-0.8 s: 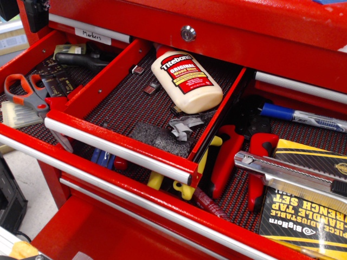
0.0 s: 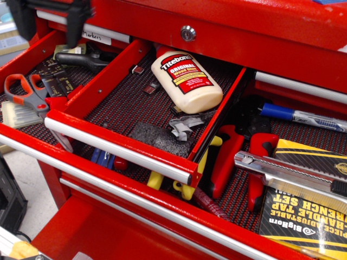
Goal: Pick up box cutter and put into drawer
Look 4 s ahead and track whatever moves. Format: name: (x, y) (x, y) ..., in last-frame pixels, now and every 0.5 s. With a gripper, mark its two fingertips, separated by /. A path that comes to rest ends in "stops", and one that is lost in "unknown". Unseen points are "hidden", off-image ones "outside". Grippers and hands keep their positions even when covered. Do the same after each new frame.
silver box cutter: (303, 183) (303, 183) (303, 183) (302, 183) (300, 184) (298, 185) (264, 158) (221, 124) (179, 90)
black robot gripper: (28, 40)/(72, 47) (127, 69)/(166, 57) (248, 106)/(273, 87) (292, 172)/(310, 149) (314, 212)/(329, 186) (305, 212)/(320, 186) (265, 182)/(285, 161) (217, 144)/(244, 130) (169, 106)/(202, 99)

